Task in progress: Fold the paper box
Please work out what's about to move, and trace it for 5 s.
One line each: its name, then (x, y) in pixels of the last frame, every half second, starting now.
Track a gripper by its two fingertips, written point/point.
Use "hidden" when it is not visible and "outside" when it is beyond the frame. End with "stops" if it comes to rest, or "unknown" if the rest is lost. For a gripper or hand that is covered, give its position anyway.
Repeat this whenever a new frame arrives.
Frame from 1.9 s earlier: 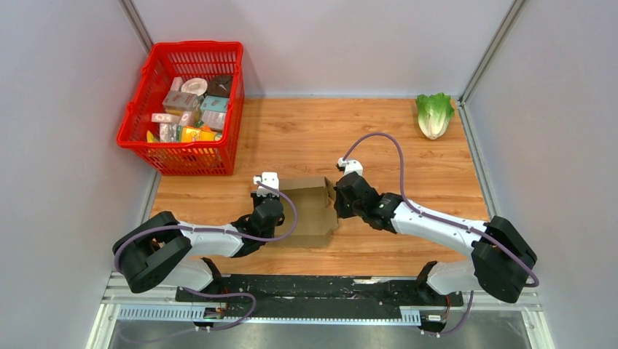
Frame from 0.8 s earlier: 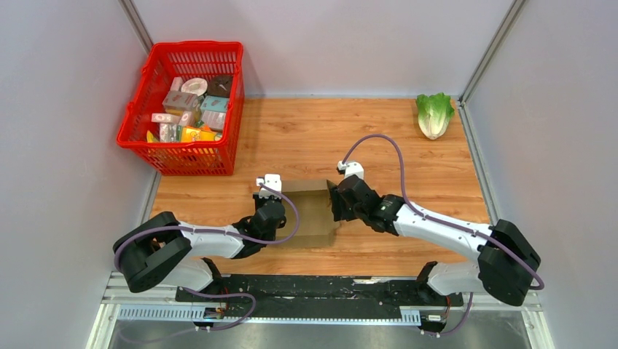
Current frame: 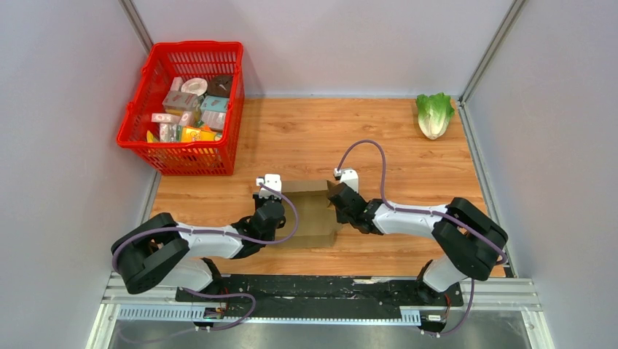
robot's left gripper: (272, 192)/(272, 192) (266, 191)/(274, 192) (301, 216)/(301, 216) (332, 229)/(332, 229) stops
robot's right gripper: (341, 211)/(342, 211) (337, 206)/(351, 204) (339, 206)/(350, 204) (339, 207)/(345, 206) (341, 208)/(345, 207) (341, 207)/(342, 207) (334, 212)/(335, 212) (333, 210)/(347, 207) (365, 196)/(383, 195) (340, 198)/(351, 190) (327, 207)/(336, 197)

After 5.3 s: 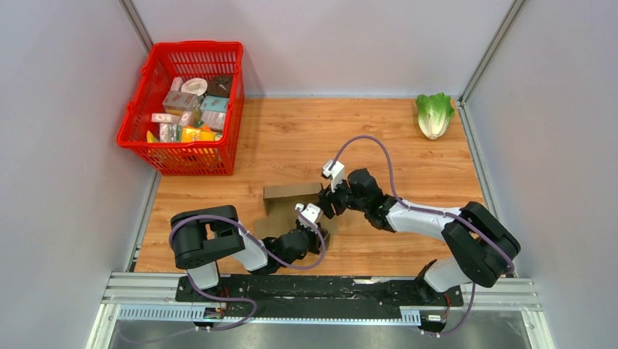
robot's left gripper: (328, 230)/(328, 230) (322, 232)/(322, 232) (286, 210)/(291, 212) (246, 212)/(260, 213) (254, 204)/(267, 205) (257, 211)/(273, 213) (256, 210)/(271, 213) (260, 210)/(271, 212) (262, 205)/(272, 206) (262, 204)/(271, 204) (262, 210)/(277, 213)
robot's right gripper: (315, 205)/(324, 195) (314, 199)/(320, 194) (315, 198)/(321, 193) (313, 196)/(319, 193) (316, 193)/(321, 190) (316, 191)/(322, 188) (312, 194)/(318, 190) (313, 193)/(320, 190) (316, 191)/(316, 191) (313, 194)/(322, 191) (323, 200)/(346, 193)

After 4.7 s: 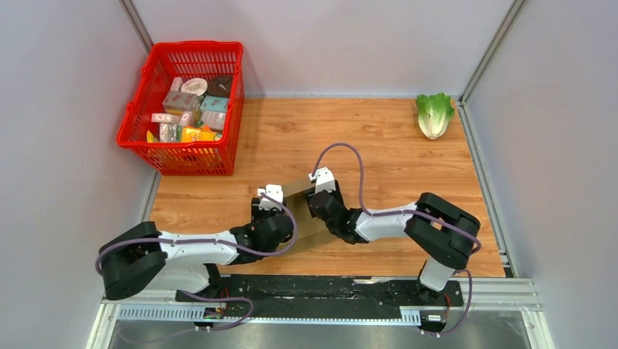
brown cardboard box: (303, 216) (298, 216) (296, 215) (296, 211) (297, 211) (298, 210) (286, 201) (292, 200) (296, 207) stops
robot's left gripper: (263, 204)/(276, 205) (263, 213)/(276, 216) (291, 222)/(298, 228) (315, 243)/(322, 256) (322, 232)/(326, 245) (319, 231)/(319, 231) (307, 199)/(307, 199) (292, 176)/(292, 176) (287, 183)/(299, 171) (257, 190)/(265, 187) (259, 221)/(261, 221)
robot's right gripper: (314, 199)/(329, 194) (326, 214)/(347, 207) (332, 235)/(342, 233) (333, 233)/(334, 233) (333, 232)/(333, 232) (335, 227)/(345, 227) (364, 202)/(391, 203) (345, 222)/(369, 216) (331, 237)/(352, 224) (333, 233)/(355, 221) (330, 225)/(352, 217)

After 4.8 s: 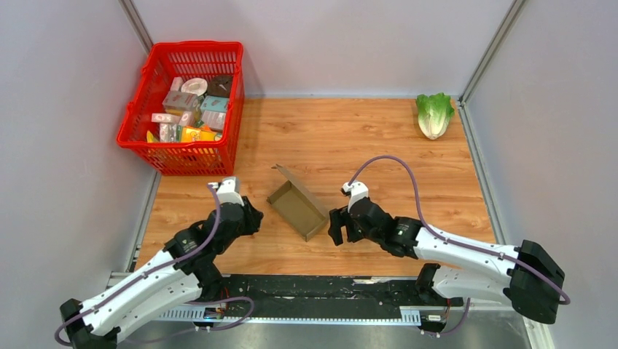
robot's left gripper: (258, 213)/(261, 213) (262, 219)/(265, 218) (258, 216)/(260, 215) (264, 208)/(264, 208) (268, 200)/(268, 200) (269, 198)/(269, 198) (261, 205)/(262, 205) (268, 212)/(268, 212) (274, 202)/(274, 202) (271, 202)/(271, 202) (267, 219)/(267, 219)
robot's right gripper: (329, 232)/(351, 223) (332, 213)/(356, 205) (345, 140)/(371, 141) (312, 168)/(315, 167) (297, 181)/(297, 180) (300, 179)/(306, 176) (351, 176)/(369, 176) (325, 177)/(330, 176) (304, 187)/(305, 186) (307, 194)/(309, 192) (343, 205)/(354, 203)

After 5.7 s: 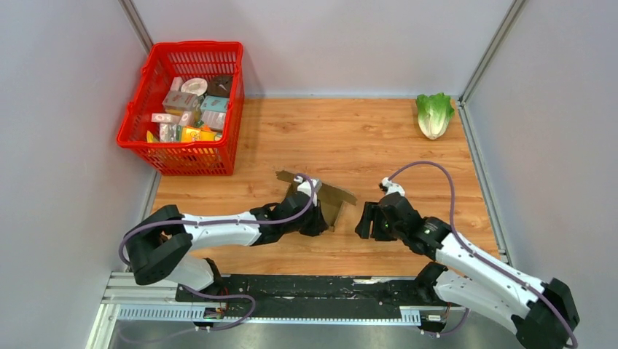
brown cardboard box: (314, 201) (313, 198) (313, 195) (313, 193) (313, 192) (315, 192) (315, 188) (317, 178) stops
robot's left gripper: (327, 226)/(327, 226) (277, 213)/(288, 216) (253, 205)/(269, 204) (262, 178)/(279, 179) (272, 170)/(283, 174) (277, 173)/(282, 174) (279, 177)/(281, 177) stops
robot's right gripper: (356, 230)/(373, 231) (354, 224)/(371, 222) (344, 197)/(361, 195) (345, 185)/(355, 183) (342, 182)/(352, 180) (345, 187)/(352, 185) (348, 185)/(354, 184) (349, 184)/(355, 183) (339, 159)/(354, 153) (340, 159)/(350, 154) (342, 158)/(347, 155)

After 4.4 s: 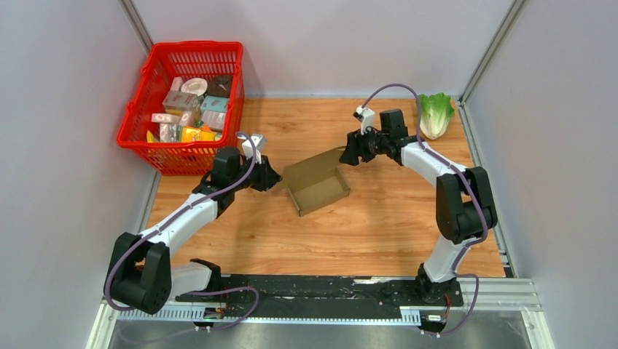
brown cardboard box: (317, 180) (316, 179) (316, 179) (315, 179) (312, 179) (307, 182) (304, 189) (300, 194) stops
robot's left gripper: (279, 177)/(281, 177) (280, 178)/(281, 178) (280, 177)/(281, 178) (281, 178)/(282, 178) (278, 175)/(278, 175) (278, 171)/(278, 171) (277, 175)/(277, 175) (275, 181)/(275, 181) (275, 187)/(275, 187) stops
robot's right gripper: (341, 159)/(351, 153) (342, 157)/(347, 154) (341, 158)/(348, 153) (341, 153)/(343, 151) (341, 161)/(341, 161) (340, 173)/(340, 173) (336, 182)/(336, 182) (331, 193)/(332, 193) (332, 201)/(334, 201) (335, 207)/(358, 208) (328, 171)/(355, 172)

